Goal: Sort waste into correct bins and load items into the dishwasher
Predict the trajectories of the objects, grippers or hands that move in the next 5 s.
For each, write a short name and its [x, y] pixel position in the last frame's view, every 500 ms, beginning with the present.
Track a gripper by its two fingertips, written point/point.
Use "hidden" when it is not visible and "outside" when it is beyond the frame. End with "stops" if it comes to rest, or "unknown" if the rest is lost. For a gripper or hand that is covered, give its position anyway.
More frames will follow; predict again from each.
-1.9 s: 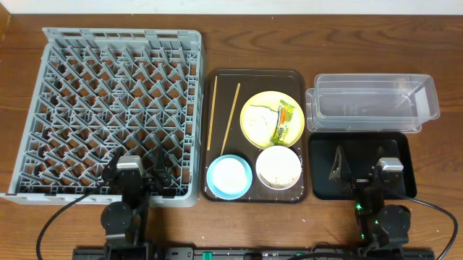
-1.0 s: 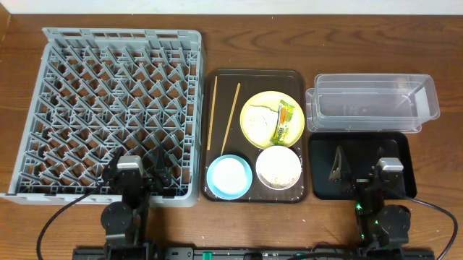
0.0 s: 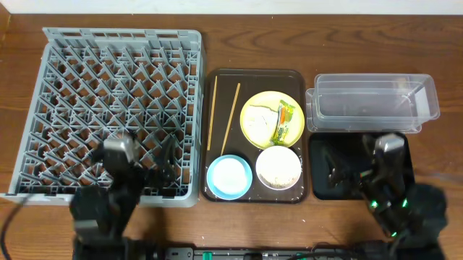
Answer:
crumpled white napkin: [261, 121] [261, 121] [261, 121] [261, 121] [320, 66] [332, 94] [337, 105] [338, 105] hidden hidden hidden
green and orange snack wrapper: [283, 123] [283, 123] [283, 123] [283, 123] [283, 123] [283, 123] [283, 123] [292, 117] [314, 107] [325, 107] [336, 107]
robot's left gripper: [133, 132]/[168, 134] [155, 116]/[185, 111] [161, 120]/[189, 112] [145, 140]/[177, 130] [133, 140]/[167, 130] stops
robot's right gripper: [323, 147]/[360, 137] [304, 98]/[335, 91] [252, 114]/[274, 108] [259, 122]/[259, 122] [327, 74]/[327, 74] [322, 85]/[337, 88] [266, 115]/[287, 117] [277, 120]/[277, 120] [337, 80]/[337, 80] [342, 84]/[360, 95] [273, 128]/[287, 126]

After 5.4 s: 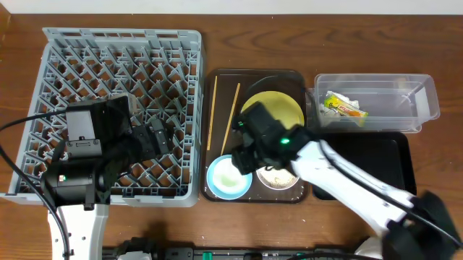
white cup: [229, 176] [239, 150] [248, 124] [241, 124] [235, 129] [234, 129] [235, 130] [236, 128] [172, 139] [110, 161] [90, 175]
robot's left gripper: [133, 140]/[167, 130] [139, 138]/[172, 128] [194, 113]/[209, 112] [225, 133]/[229, 136] [229, 135]/[234, 137] [229, 129]/[234, 132] [229, 126]/[235, 130] [228, 125]/[235, 129] [156, 153]/[180, 143] [71, 186]/[89, 161] [68, 183]/[86, 157]
robot's right gripper: [232, 162]/[245, 157] [245, 154]/[245, 154] [264, 108]/[264, 108] [243, 117]/[243, 117] [242, 118]/[242, 118] [242, 119]/[242, 119] [242, 121]/[242, 121] [240, 130]/[245, 112] [281, 125]/[302, 118] [284, 133]/[307, 126] [284, 134]/[308, 127]

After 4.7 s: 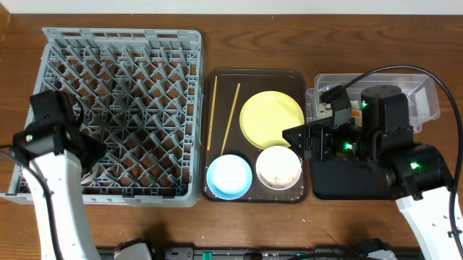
light blue bowl: [229, 177] [229, 177] [229, 177] [232, 174] [235, 171] [238, 168] [234, 166] stops
white bowl: [279, 168] [279, 168] [279, 168] [282, 169] [285, 170] [288, 172] [288, 171] [289, 168] [295, 157] [307, 152] [321, 152]
rice and food scraps: [279, 170] [279, 170] [279, 170] [282, 171] [285, 173] [288, 174] [288, 174] [289, 170] [295, 160] [309, 159] [328, 167]
robot's left gripper: [69, 181]/[86, 157] [71, 183]/[91, 151] [116, 147]/[141, 126] [146, 147]/[177, 137] [160, 146]/[196, 143] stops
robot's right gripper: [284, 134]/[308, 127] [284, 134]/[308, 127] [258, 145]/[275, 139] [242, 151]/[256, 147] [250, 152]/[265, 150] [250, 163]/[258, 164] [255, 155]/[266, 155] [265, 164]/[271, 165] [273, 154]/[273, 154] [302, 148]/[302, 148] [329, 156]/[329, 156]

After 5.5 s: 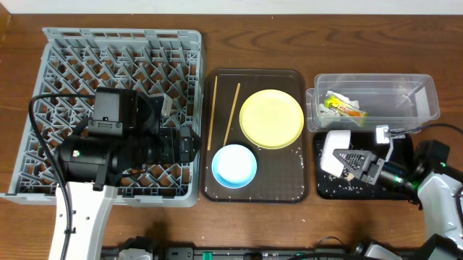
white bowl: [336, 152] [351, 146] [349, 145] [345, 145] [332, 158] [318, 166] [303, 170] [289, 174] [283, 176] stops
robot's left gripper: [160, 146]/[196, 143] [160, 146]/[196, 143] [160, 146]/[196, 143] [160, 146]/[196, 143] [160, 146]/[196, 143] [160, 146]/[196, 143] [160, 146]/[196, 143] [173, 128]/[207, 129] [208, 108]/[223, 110] [216, 110]/[228, 113] [227, 118]/[229, 119]
robot's right gripper: [336, 151]/[336, 151] [354, 143]/[354, 143] [351, 144]/[351, 144] [351, 139]/[351, 139] [329, 158]/[329, 158] [293, 170]/[293, 170] [264, 178]/[275, 175] [283, 132]/[303, 131] [290, 140]/[309, 140] [287, 140]/[306, 141] [287, 142]/[306, 142]

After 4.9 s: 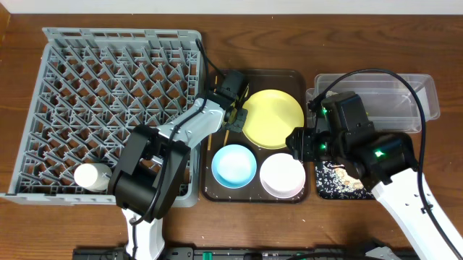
wooden chopstick: [231, 119] [205, 120] [182, 121] stops
wooden chopstick: [212, 113] [212, 113] [212, 113] [212, 113] [212, 113] [218, 112] [227, 111] [217, 111] [208, 111] [184, 124] [184, 122]
robot's left gripper: [225, 117]/[231, 119] [220, 111]/[221, 112] [178, 109]/[180, 109] [184, 101]/[204, 102] [209, 104]/[221, 107] [210, 110]/[221, 112] [218, 113]/[229, 115] [223, 115]/[225, 115] [203, 107]/[205, 107] [171, 111]/[176, 111] [167, 107]/[190, 108]

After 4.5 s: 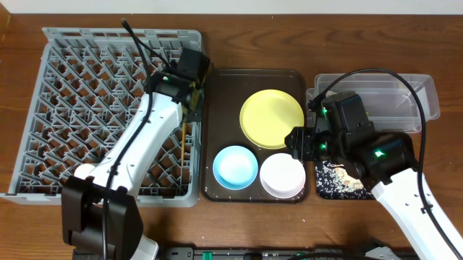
robot's left gripper: [171, 111]/[176, 111] [167, 107]/[190, 108] [169, 125]/[200, 127] [150, 130]/[189, 128] [143, 133]/[183, 131] [141, 133]/[185, 130] [141, 133]/[185, 130] [141, 133]/[185, 130] [146, 129]/[189, 127] [206, 142]/[228, 148] [212, 150]/[230, 156]
robot's right gripper: [286, 140]/[306, 141] [285, 140]/[307, 141] [287, 144]/[302, 144] [255, 157]/[268, 154] [257, 163]/[267, 162] [258, 158]/[269, 158] [249, 157]/[260, 154] [243, 153]/[248, 151] [250, 136]/[260, 134] [300, 141]/[317, 143] [303, 144]/[320, 147]

